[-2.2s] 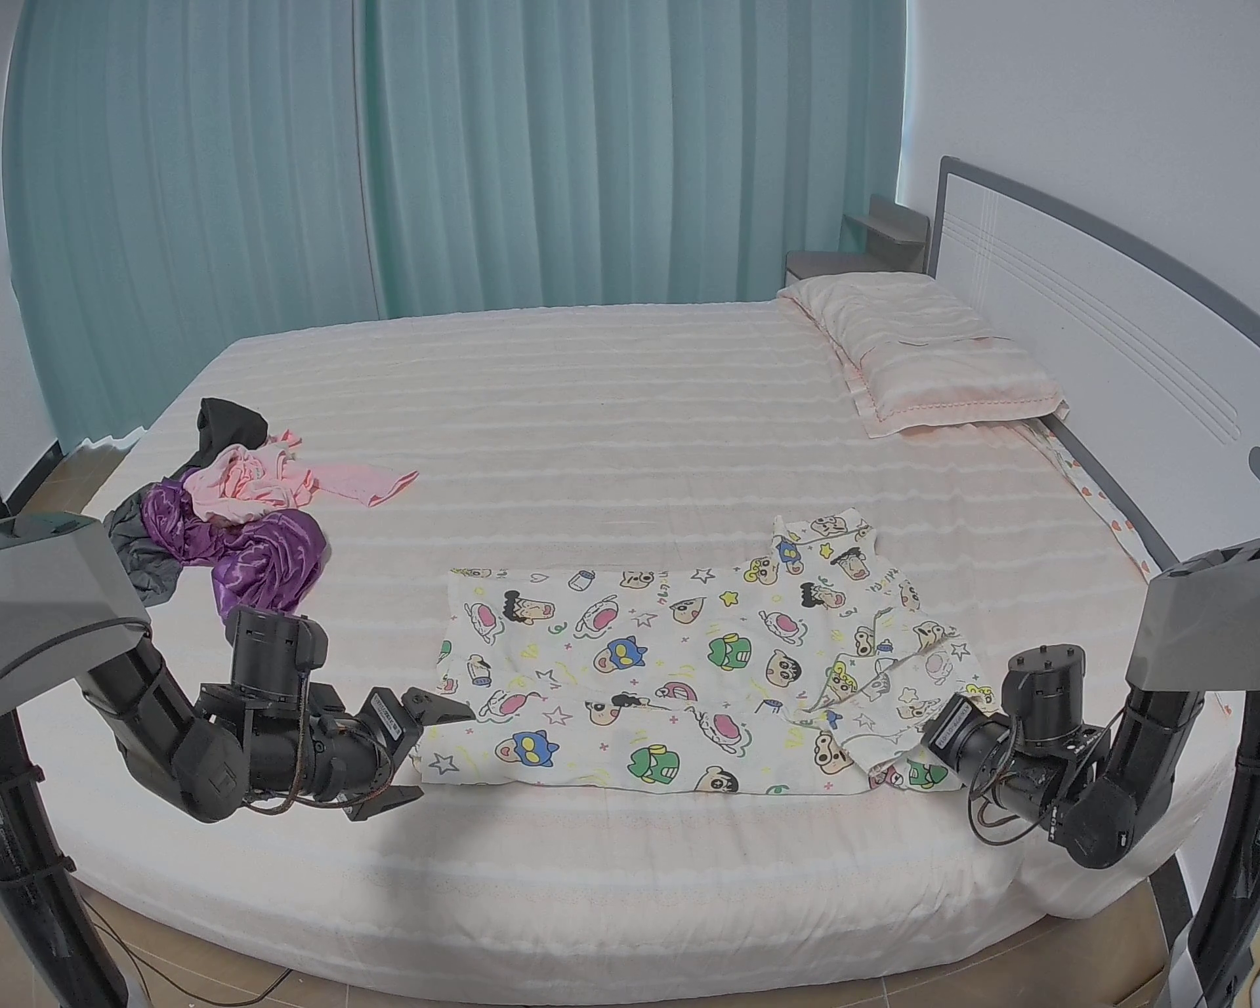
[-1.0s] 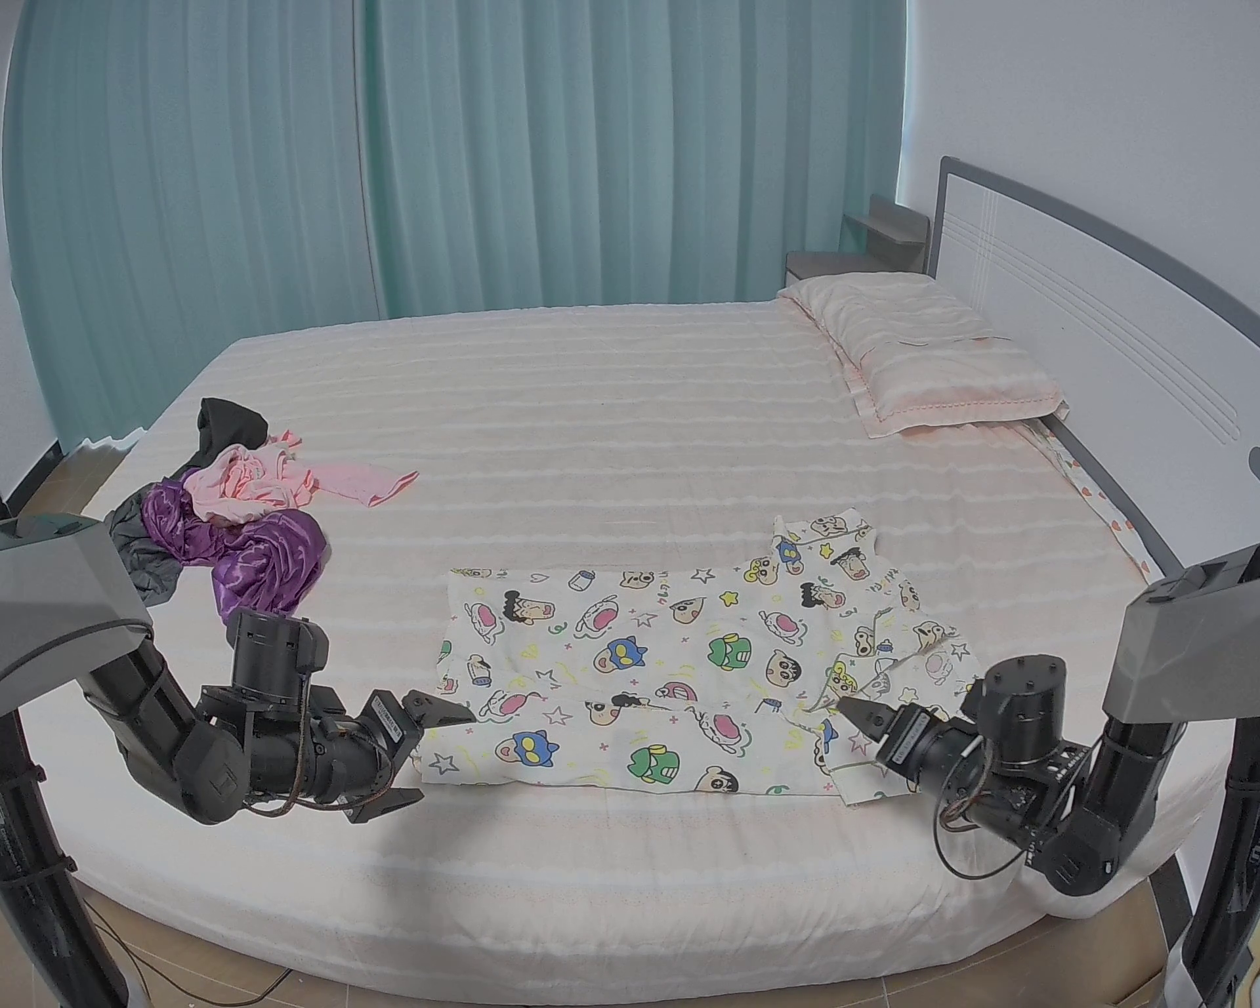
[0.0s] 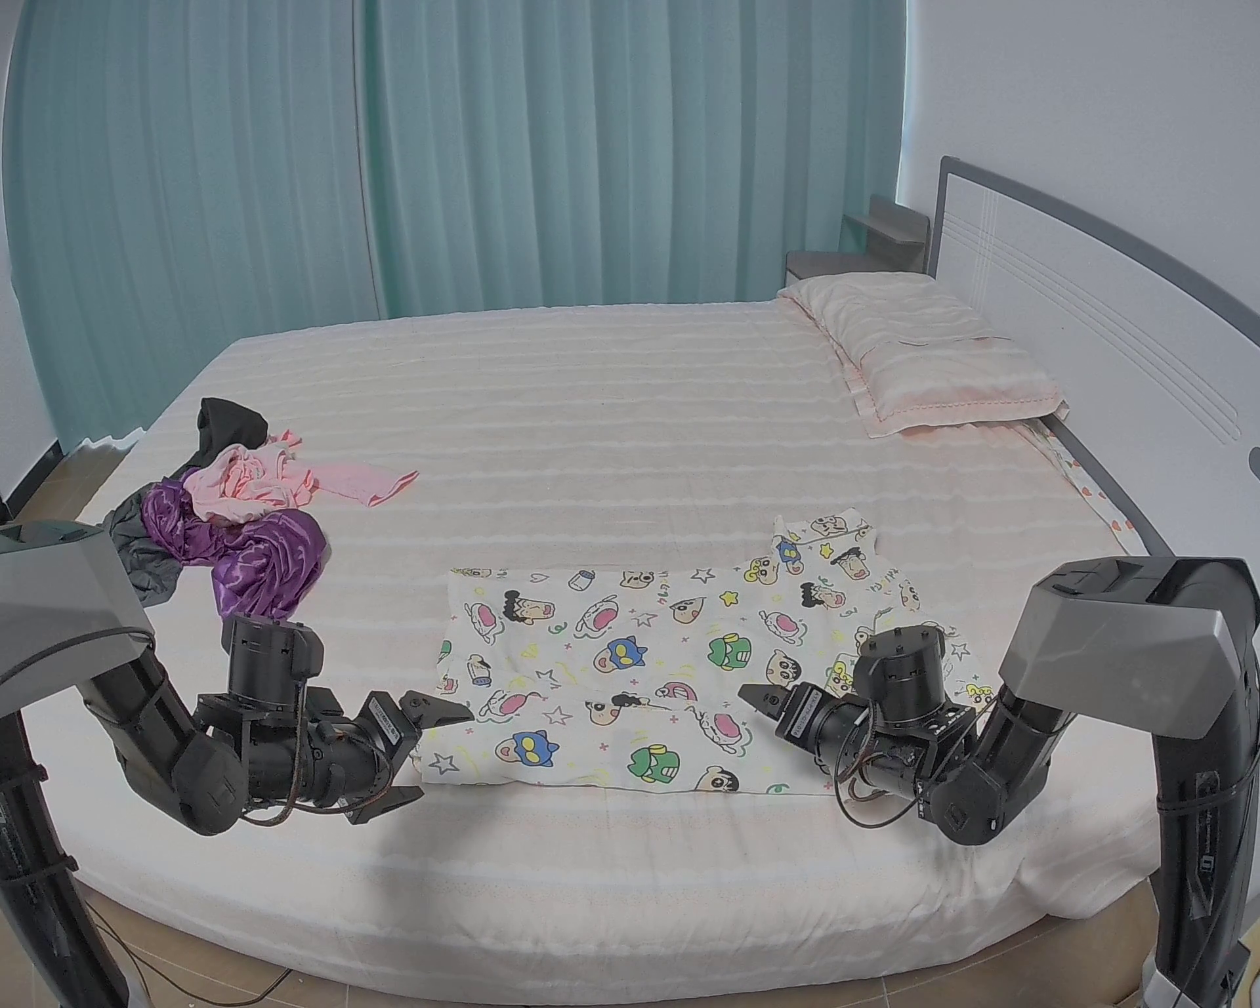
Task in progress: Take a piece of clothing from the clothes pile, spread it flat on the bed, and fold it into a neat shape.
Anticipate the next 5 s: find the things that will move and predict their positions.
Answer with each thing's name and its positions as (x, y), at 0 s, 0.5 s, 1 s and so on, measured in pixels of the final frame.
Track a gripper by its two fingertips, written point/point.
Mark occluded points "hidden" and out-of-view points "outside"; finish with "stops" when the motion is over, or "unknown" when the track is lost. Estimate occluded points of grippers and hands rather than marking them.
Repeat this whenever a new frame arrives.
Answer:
white cartoon-print pajama top: (713, 677) (714, 697) (715, 715) (719, 717) (730, 717) (748, 723) stops
robot's left gripper: (421, 790)/(469, 718) (420, 791)/(467, 718) (418, 786)/(465, 712) (418, 784)/(466, 711) (419, 764)/(465, 692) (431, 752)/(498, 714) (443, 772)/(511, 756) (451, 773)/(497, 766) (462, 794)/(465, 794) (455, 831)/(458, 831) (453, 818)/(457, 817)
robot's right gripper: (747, 688)/(813, 726) (815, 671)/(877, 715) (852, 681)/(910, 726) (851, 686)/(909, 731) (850, 687)/(908, 732) (849, 687)/(908, 731) (845, 690)/(904, 733) (843, 694)/(902, 737) (852, 690)/(911, 734) (889, 677)/(948, 715) (932, 710)/(991, 728)

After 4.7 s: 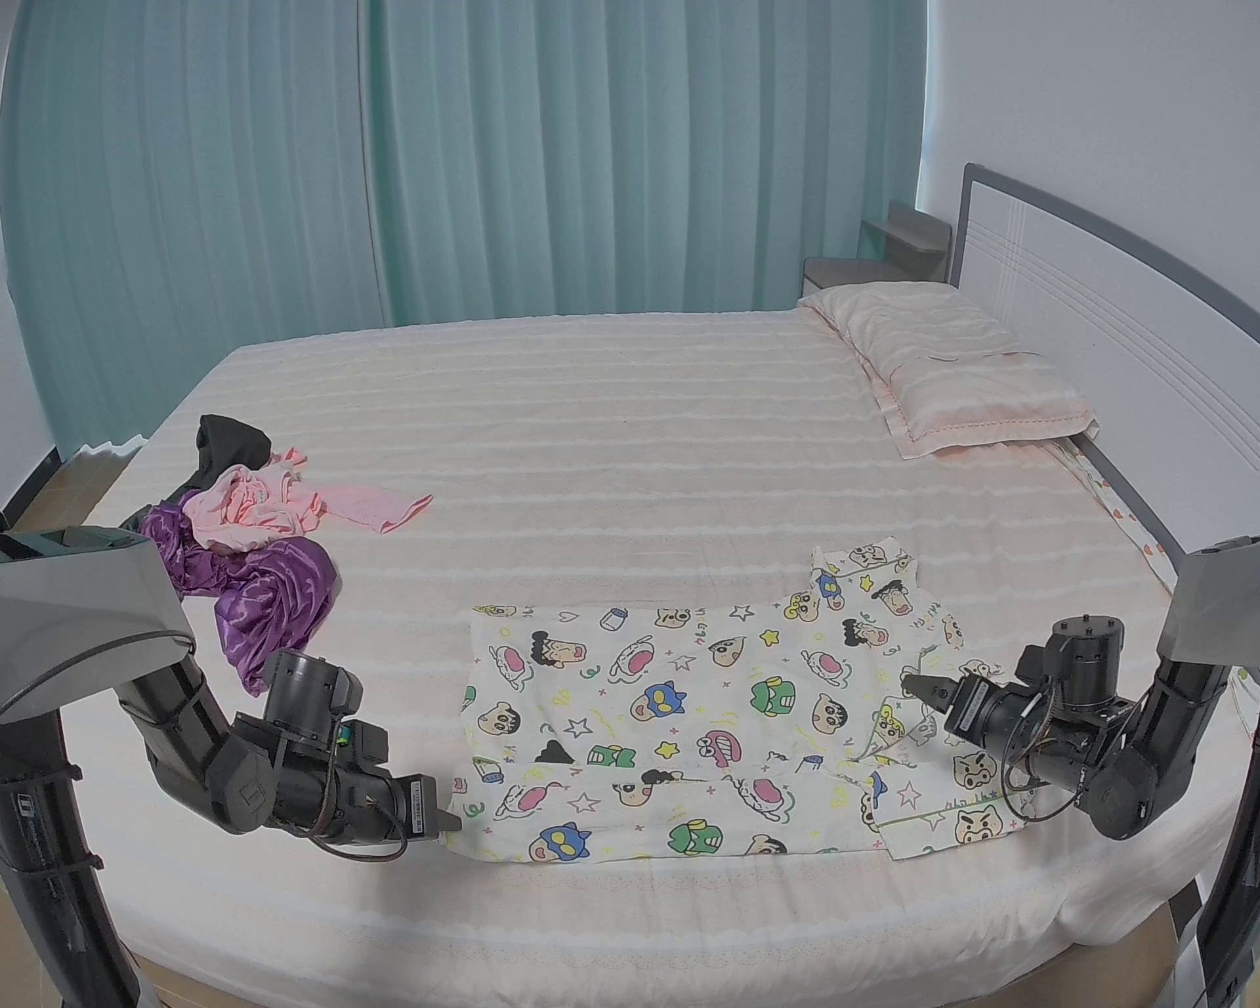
robot's left gripper: (454, 822)/(458, 822) (454, 821)/(458, 820) (455, 822)/(459, 821) (455, 822)/(459, 822) (455, 822)/(459, 822) (456, 821)/(459, 821) (458, 813)/(462, 812) (433, 808)/(496, 799) (447, 747)/(514, 711) (455, 763)/(518, 735) (479, 742)/(482, 741)
robot's right gripper: (910, 683)/(969, 714) (950, 720)/(1006, 733) (954, 750)/(1003, 753) (954, 759)/(994, 763) (966, 771)/(972, 772) (978, 737)/(980, 738) (980, 717)/(982, 717) (963, 719)/(978, 722) (952, 720)/(986, 728) stops

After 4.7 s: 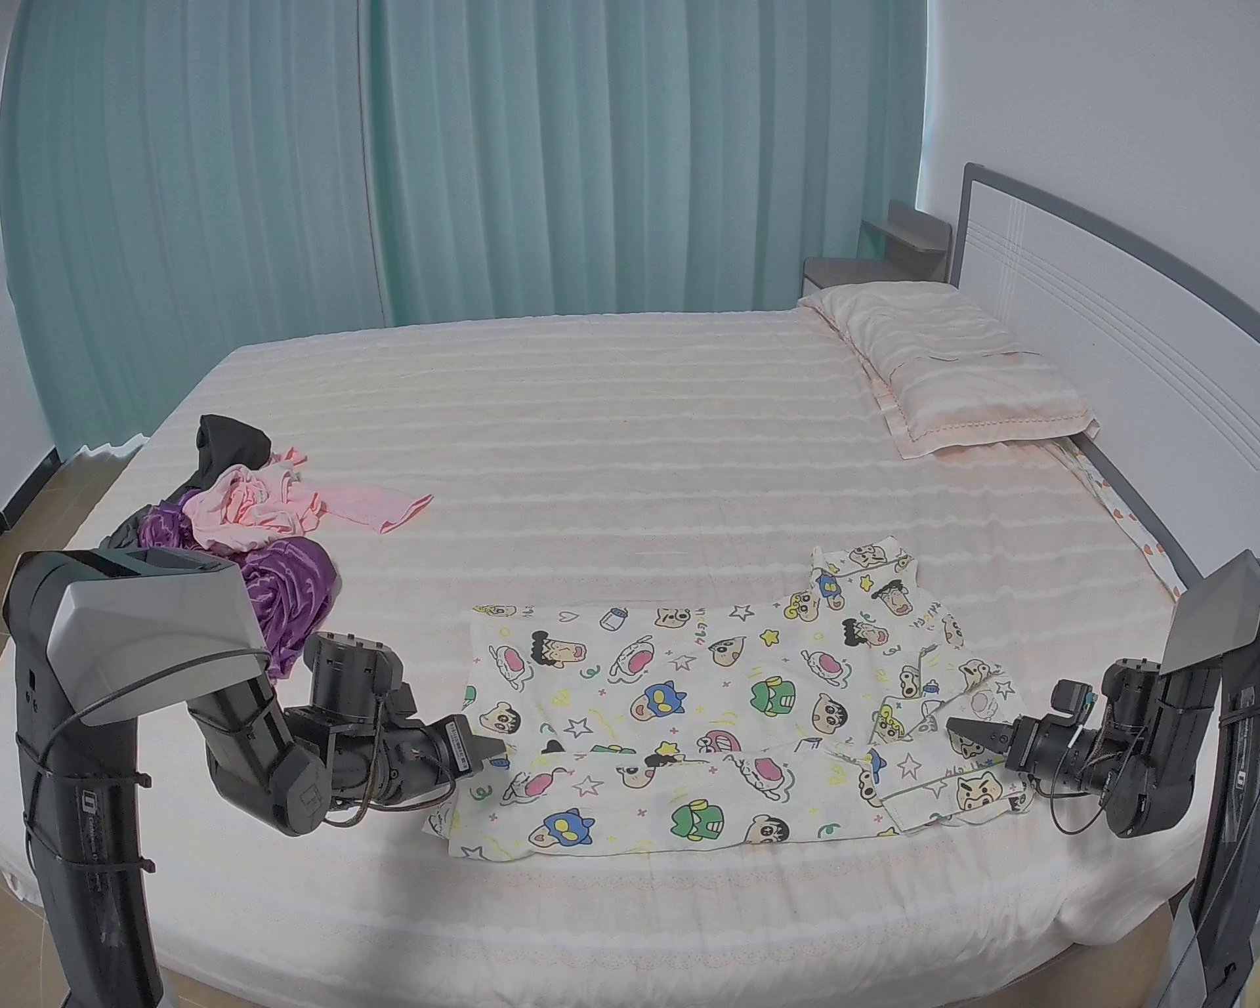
white cartoon-print pajama top: (744, 719) (744, 719) (744, 719) (744, 719) (744, 719) (744, 715) (744, 716) (744, 717) (724, 720) (712, 727) (711, 747)
robot's left gripper: (480, 757)/(497, 750) (476, 731)/(479, 729) (478, 738)/(481, 737) (478, 738)/(482, 736) (478, 738)/(482, 736) (475, 738)/(479, 736) (448, 749)/(512, 712) (426, 727)/(486, 674) (428, 717)/(487, 664) (427, 710)/(485, 657) (424, 701)/(483, 647)
robot's right gripper: (952, 721)/(985, 729) (951, 720)/(985, 728) (948, 720)/(983, 728) (946, 726)/(982, 733) (965, 728)/(967, 728) (967, 706)/(969, 706) (951, 699)/(987, 710) (991, 641)/(1025, 669) stops

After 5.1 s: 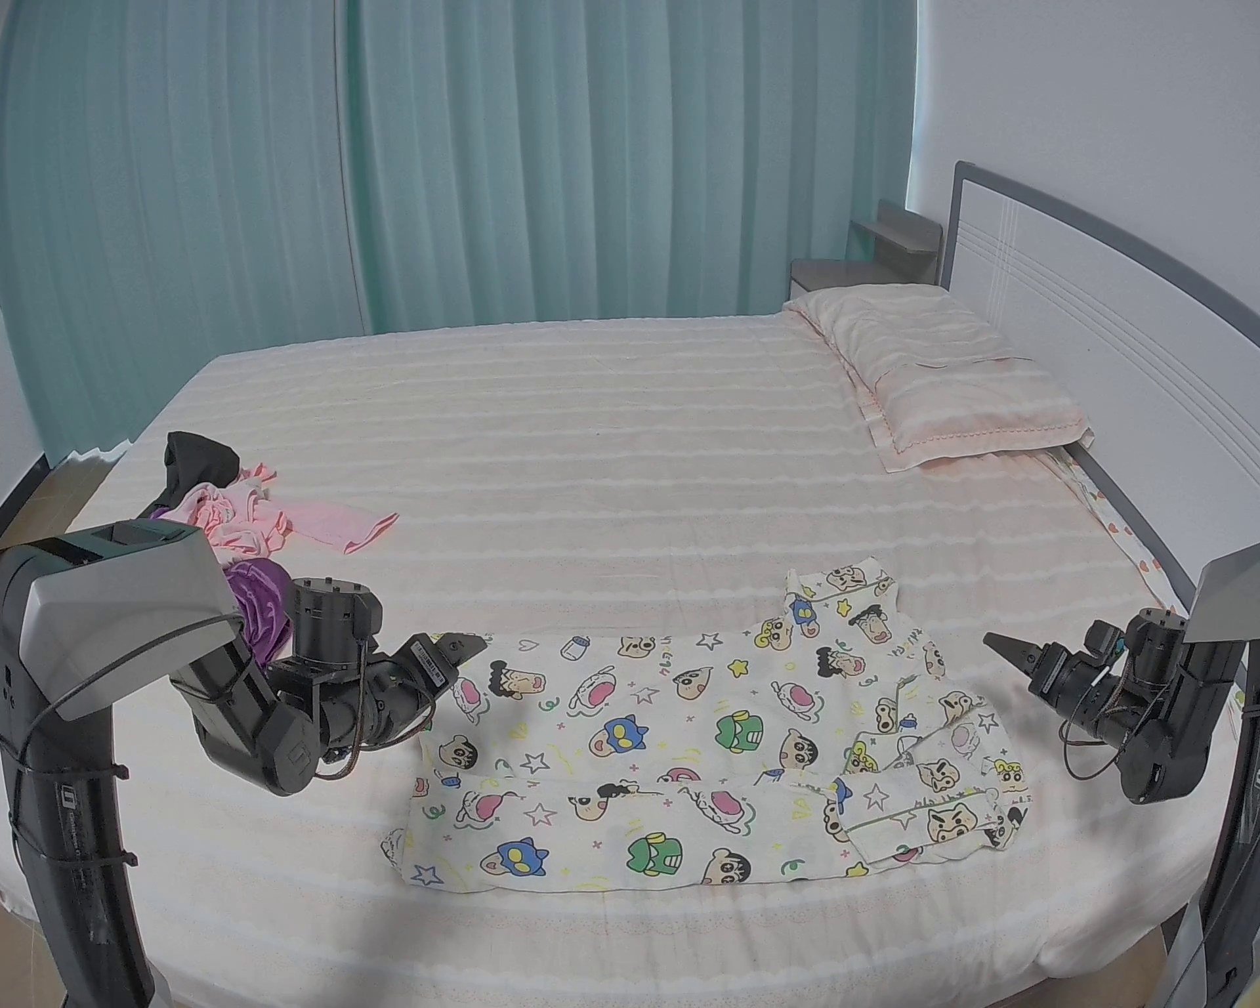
robot's left gripper: (421, 700)/(480, 646) (429, 663)/(495, 607) (398, 636)/(463, 590) (413, 661)/(477, 630) (447, 657)/(482, 642) (436, 646)/(439, 644) (449, 642)/(452, 640) (452, 643)/(455, 642) (455, 641)/(458, 640) (455, 641)/(458, 639) (443, 624)/(446, 623)
robot's right gripper: (988, 638)/(1023, 666) (982, 647)/(1017, 674) (977, 650)/(1012, 677) (971, 659)/(1007, 685) (969, 661)/(1005, 688) (959, 635)/(997, 661) (891, 576)/(936, 604) (851, 565)/(905, 595) (840, 586)/(896, 612) (862, 604)/(865, 605) (870, 589)/(872, 590)

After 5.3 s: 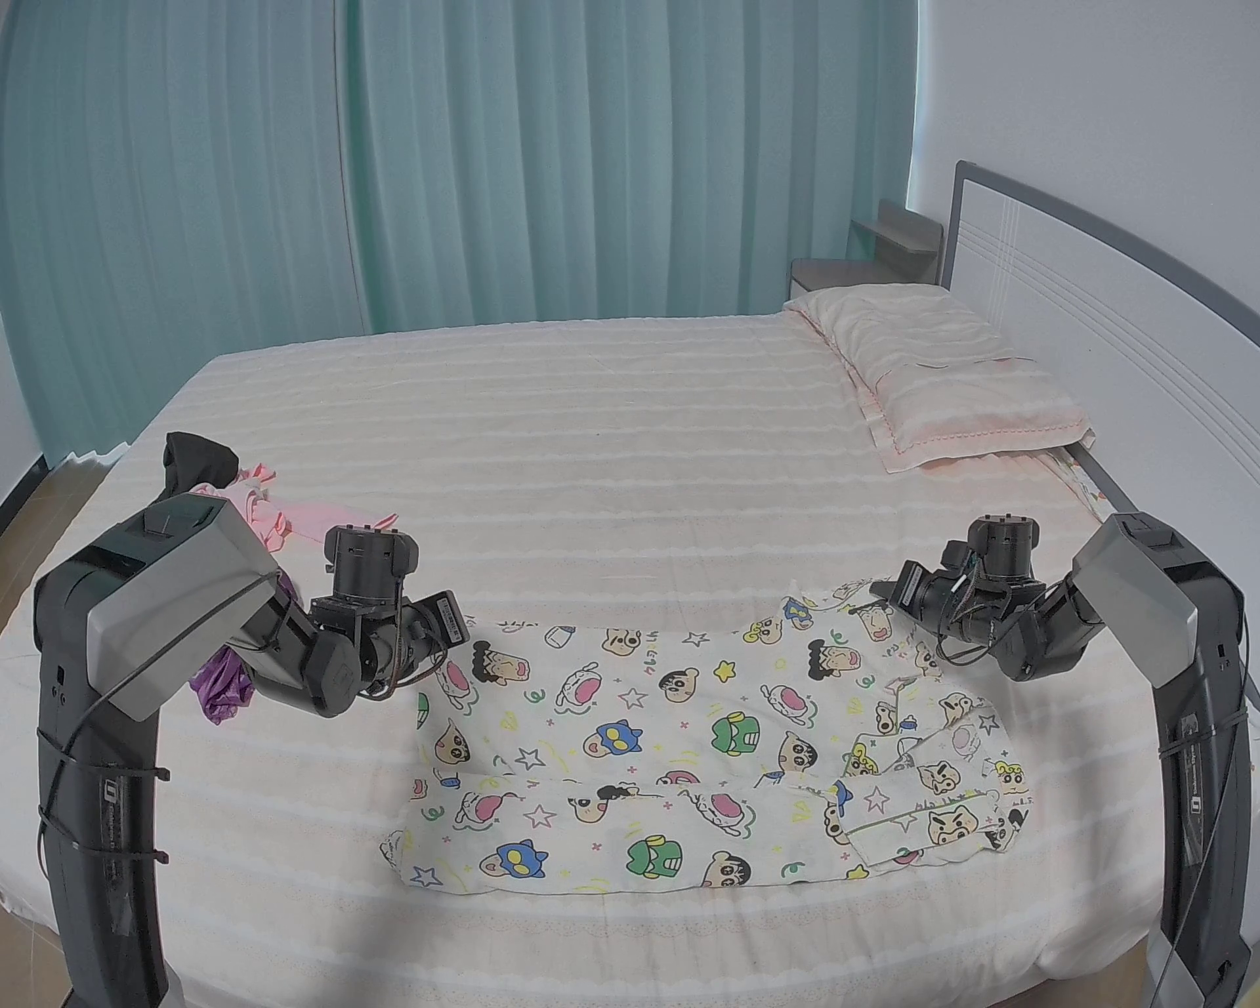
white cartoon-print pajama top: (711, 750) (711, 749) (710, 753) (709, 770) (711, 789) stops
robot's left gripper: (434, 623)/(437, 622) (427, 615)/(430, 613) (428, 632)/(432, 631) (419, 672)/(423, 671) (413, 728)/(417, 728) (427, 795)/(430, 795) (402, 803)/(462, 805) (365, 764)/(437, 739) (383, 728)/(418, 659) (388, 732)/(422, 663) (390, 737)/(425, 669)
robot's right gripper: (877, 587)/(879, 588) (886, 584)/(888, 585) (900, 598)/(901, 599) (914, 647)/(916, 648) (924, 696)/(926, 696) (935, 746)/(937, 747) (931, 756)/(951, 761) (974, 707)/(1012, 723) (928, 701)/(973, 728) (909, 718)/(957, 744) (907, 730)/(947, 752)

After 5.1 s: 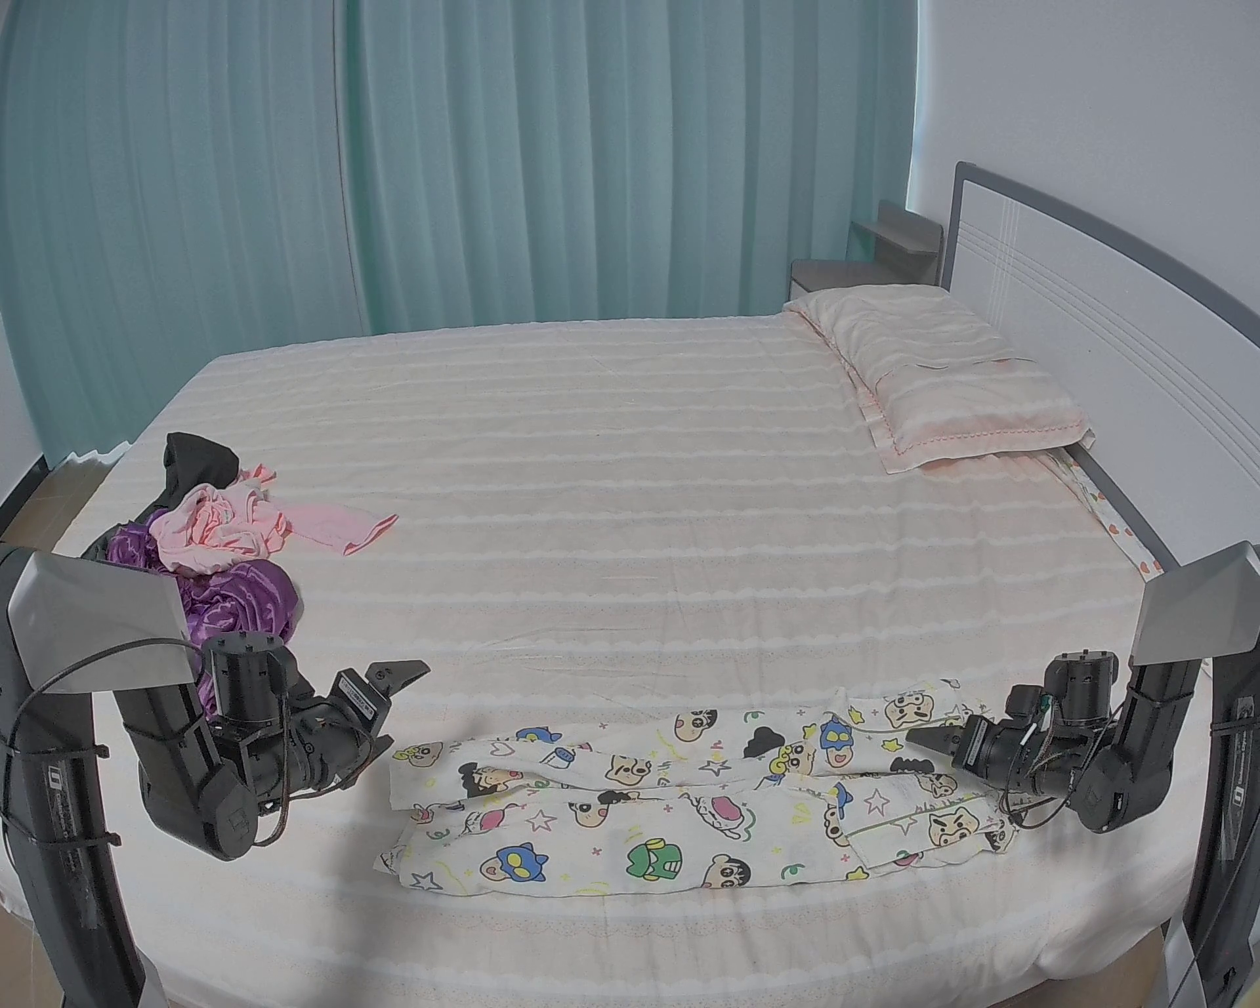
robot's left gripper: (390, 737)/(425, 670) (390, 738)/(425, 671) (391, 740)/(428, 674) (399, 763)/(455, 714) (417, 761)/(451, 737) (416, 730)/(420, 728) (418, 688)/(421, 686) (424, 684)/(428, 682) (419, 729)/(423, 727) (374, 704)/(439, 674) (400, 732)/(461, 707)
robot's right gripper: (915, 736)/(940, 750) (953, 721)/(955, 722) (954, 728)/(961, 733) (952, 689)/(994, 719) (952, 688)/(994, 717) (938, 681)/(981, 706) (893, 718)/(946, 738) (875, 716)/(943, 723) (869, 719)/(938, 725) (869, 729)/(939, 735) (870, 732)/(939, 738)

